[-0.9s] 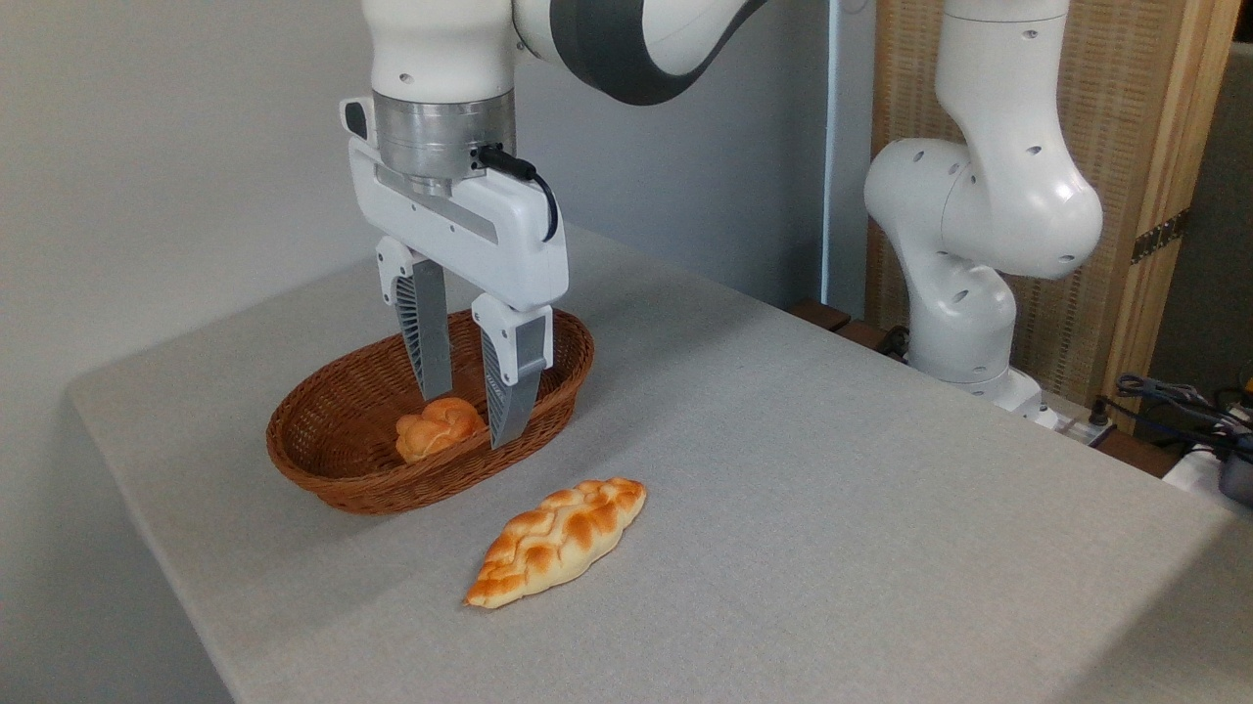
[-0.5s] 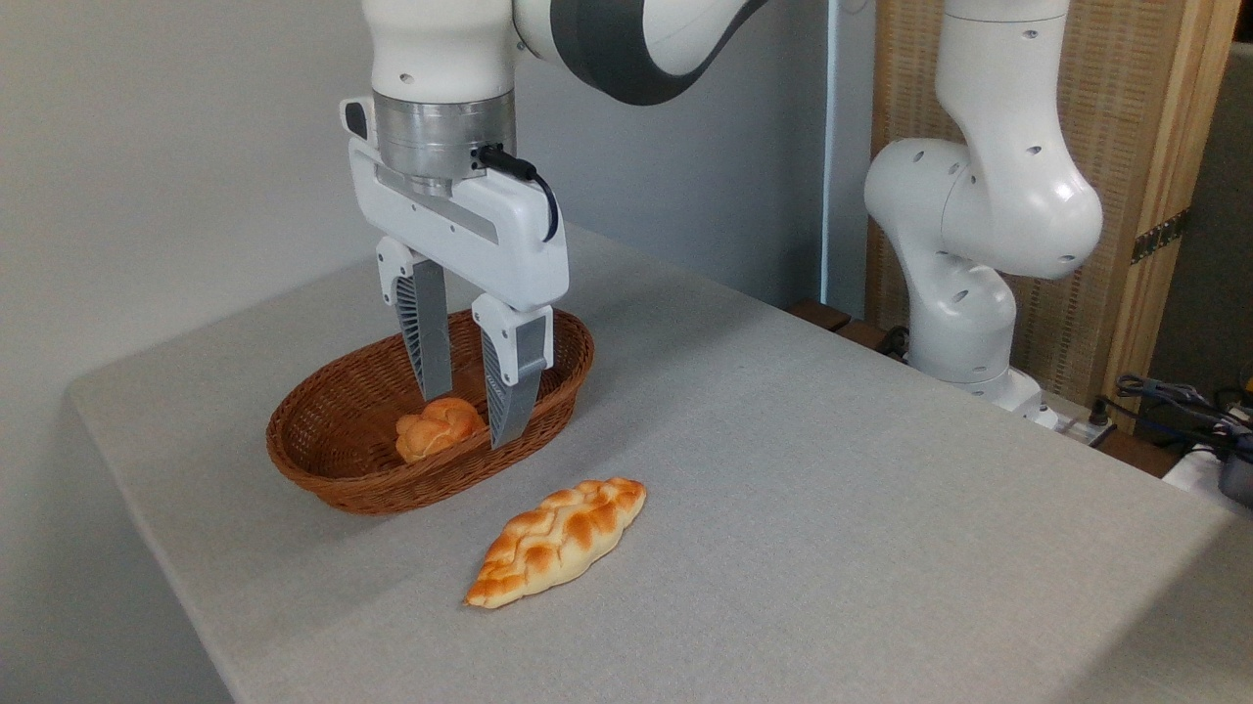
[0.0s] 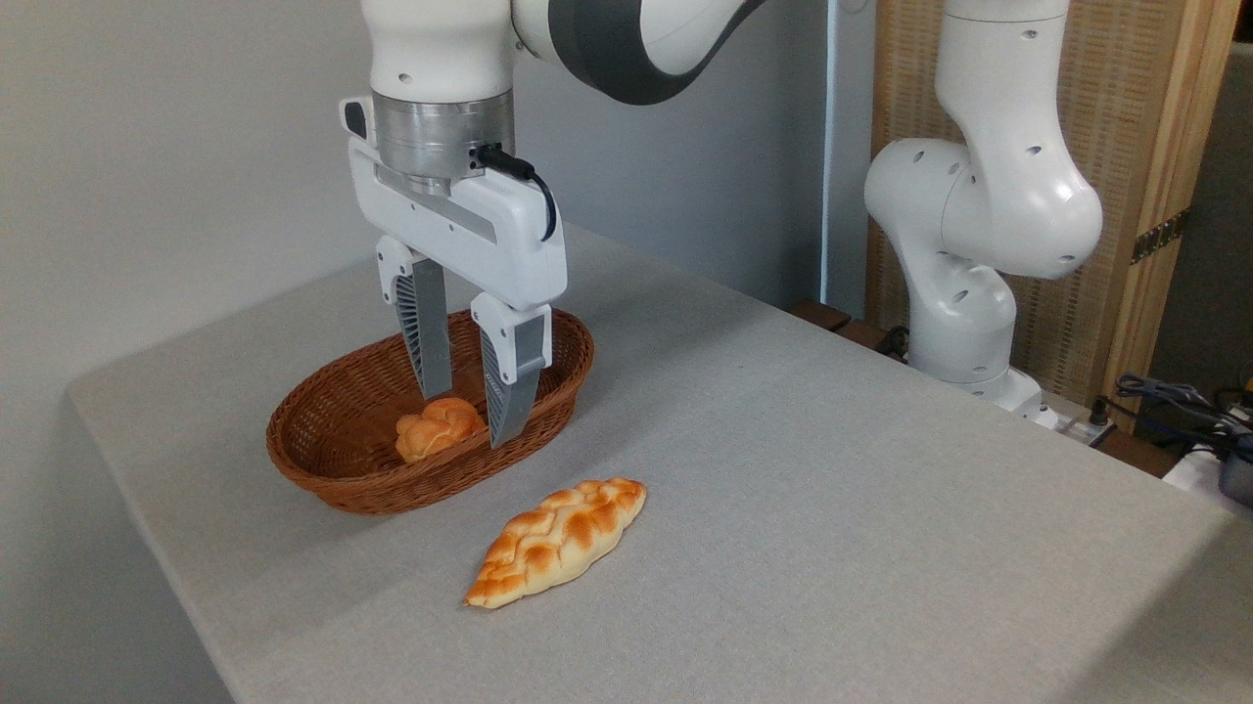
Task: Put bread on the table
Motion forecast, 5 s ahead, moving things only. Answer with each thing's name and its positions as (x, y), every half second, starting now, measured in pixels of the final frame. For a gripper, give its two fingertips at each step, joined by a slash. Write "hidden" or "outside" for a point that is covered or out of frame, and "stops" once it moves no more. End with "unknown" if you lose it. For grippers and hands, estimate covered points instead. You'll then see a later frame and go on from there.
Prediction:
round knotted bread roll: (441, 434) (441, 434) (441, 434) (441, 434) (437, 437) (433, 440) (423, 434) (415, 393) (487, 426) (555, 466) (599, 523)
robot gripper: (437, 399)/(495, 448) (429, 377)/(486, 420) (430, 376)/(484, 414) (424, 393)/(476, 430) (420, 409)/(468, 442) (425, 418)/(458, 440) (419, 405)/(448, 428) (411, 362)/(439, 383) (475, 392)/(514, 409) (538, 432)/(585, 445) (582, 494)/(631, 507)

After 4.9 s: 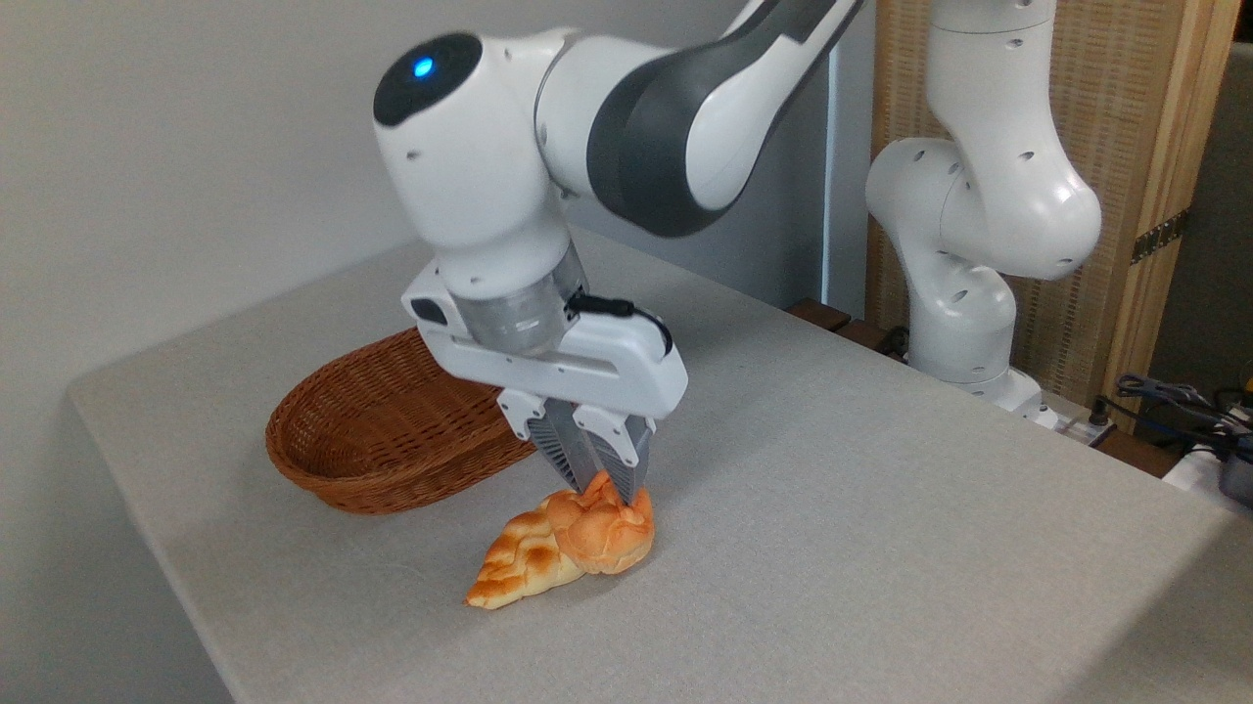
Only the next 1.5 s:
round knotted bread roll: (599, 524) (597, 520) (689, 581) (740, 594)
robot gripper: (585, 495)/(629, 506) (568, 491)/(640, 510) (550, 463)/(648, 487) (484, 411)/(578, 440)

